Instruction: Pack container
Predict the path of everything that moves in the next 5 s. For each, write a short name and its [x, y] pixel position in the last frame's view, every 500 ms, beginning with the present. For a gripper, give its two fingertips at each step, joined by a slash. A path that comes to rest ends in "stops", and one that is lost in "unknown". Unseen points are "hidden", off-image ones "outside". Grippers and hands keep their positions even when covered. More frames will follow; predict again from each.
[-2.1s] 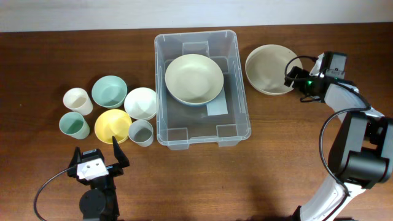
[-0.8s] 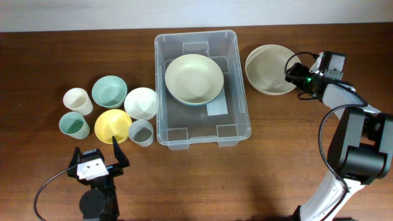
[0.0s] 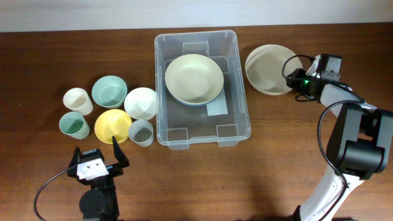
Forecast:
large beige bowl: [273, 69] [267, 72] [292, 52] [216, 65] [203, 71] [192, 76] stops
robot's left gripper: [79, 147]/[113, 137] [79, 147]/[113, 137] [79, 147]/[113, 137] [79, 147]/[113, 137] [79, 147]/[113, 137] [79, 147]/[113, 137] [79, 147]/[113, 137] [79, 147]/[113, 137] [79, 147]/[113, 137] [79, 147]/[113, 137] [91, 132]/[128, 132]
robot's right gripper: [288, 78]/[295, 82] [289, 80]/[289, 80] [329, 58]/[329, 58] [241, 59]/[241, 59] [215, 66]/[215, 66] [209, 64]/[228, 62] [223, 61]/[247, 60] [325, 64]/[354, 79] [342, 67]/[371, 85] stops

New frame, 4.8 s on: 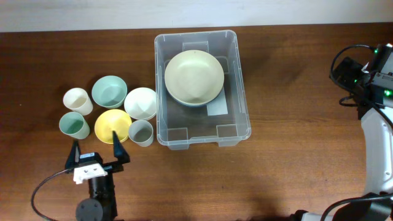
robot's left gripper: [78, 138]/[114, 131] [105, 129]/[142, 138] [112, 131]/[146, 141] [96, 123]/[133, 127] [99, 123]/[132, 122] [103, 113]/[134, 107] [105, 120]/[135, 114] [111, 127]/[139, 118] [118, 134]/[141, 126] [122, 138]/[141, 131] [127, 139]/[138, 134]

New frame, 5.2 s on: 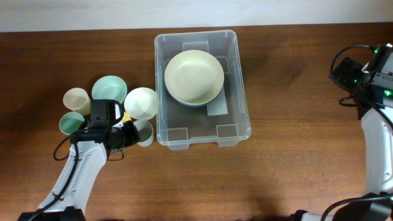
grey cup: [141, 133] [143, 129] [139, 114] [148, 82] [216, 91] [227, 111] [226, 116] [227, 120] [228, 123] stops
robot's left gripper: [129, 138]/[137, 135] [133, 136]/[133, 136] [126, 116]/[126, 116] [129, 80]/[129, 80] [203, 85]/[204, 85] [218, 103]/[219, 103] [217, 109]/[218, 109] [219, 112]/[219, 112] [219, 117]/[220, 118] [217, 112]/[225, 117] [183, 76]/[197, 81]

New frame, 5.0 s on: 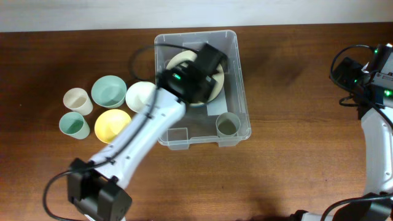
robot's left gripper: [190, 79]/[202, 84] [85, 84]/[103, 78] [52, 101]/[71, 88] [54, 111]/[74, 95] [56, 114]/[74, 98] [57, 115]/[75, 99] [63, 103]/[84, 91] [77, 90]/[98, 84] [84, 97]/[103, 92] [87, 95]/[100, 92] [85, 96]/[95, 93]

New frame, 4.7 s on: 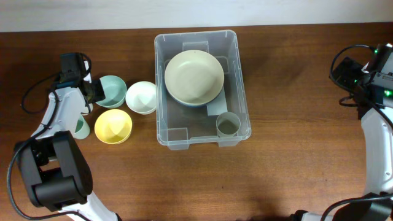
cream cup: [78, 101] [79, 101] hidden hidden [163, 61] hidden hidden hidden [225, 123] stops
robot's left gripper: [85, 96]/[97, 93] [87, 99]/[97, 96] [90, 97]/[91, 96] [81, 75]/[81, 75] [150, 54]/[150, 54] [224, 108]/[225, 108] [238, 127]/[239, 128] [228, 118]/[243, 132] [200, 95]/[217, 105] [107, 86]/[132, 85] [67, 112]/[89, 98]

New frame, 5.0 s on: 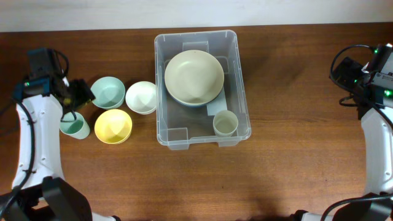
green cup: [74, 125] [74, 125] [74, 125] [74, 130] [84, 76] [154, 89] [208, 106] hidden hidden [226, 121] [226, 121]
robot's left gripper: [67, 112]/[89, 98] [73, 127]/[92, 113] [78, 130]/[92, 119] [85, 127]/[86, 127] [92, 73]/[93, 73] [165, 85]/[165, 85] [214, 109]/[214, 110] [234, 120]/[235, 120] [226, 114]/[242, 125] [165, 83]/[185, 88] [87, 89]/[117, 80]

